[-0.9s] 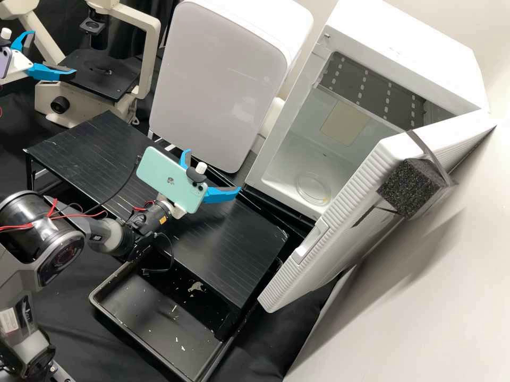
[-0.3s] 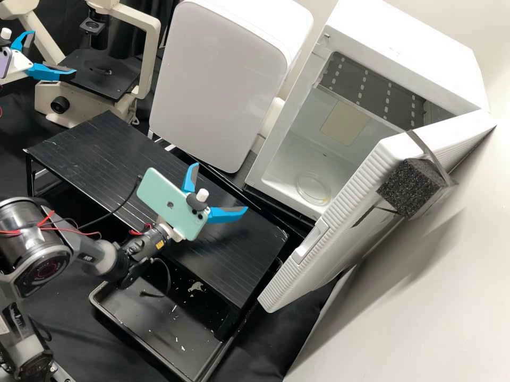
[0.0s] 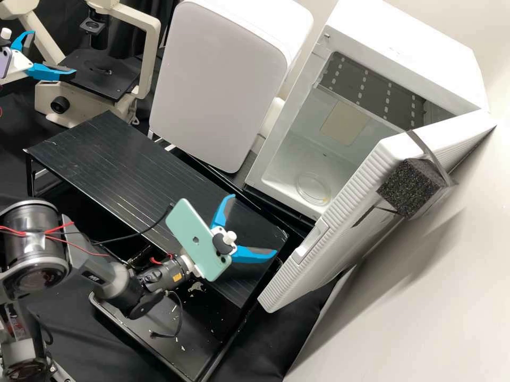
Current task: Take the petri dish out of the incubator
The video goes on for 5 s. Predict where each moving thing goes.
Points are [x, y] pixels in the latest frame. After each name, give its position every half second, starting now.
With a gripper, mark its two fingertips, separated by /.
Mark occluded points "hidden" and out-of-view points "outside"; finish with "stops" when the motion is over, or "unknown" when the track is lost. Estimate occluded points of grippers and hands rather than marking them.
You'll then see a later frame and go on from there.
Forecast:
clear petri dish: [313, 188] [313, 188] [313, 188] [313, 188] [313, 188] [313, 188] [313, 188] [312, 186] [312, 184] [310, 185] [298, 191]
right gripper: [235, 195]/[277, 252] [269, 183]/[309, 237] [285, 175]/[324, 227] [289, 170]/[329, 218] [293, 168]/[334, 212] [293, 166]/[335, 209] [292, 165]/[334, 202] [295, 165]/[332, 195] [299, 166]/[331, 193] [297, 168]/[329, 194] [285, 173]/[318, 201]

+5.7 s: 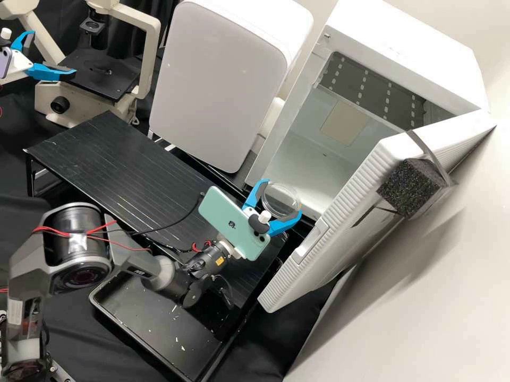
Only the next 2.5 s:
clear petri dish: [280, 200] [224, 198] [173, 193] stops
right gripper: [269, 180]/[301, 211] [210, 179]/[246, 206] [156, 175]/[196, 197] [150, 177]/[191, 197] [152, 177]/[197, 201] [152, 165]/[210, 205]

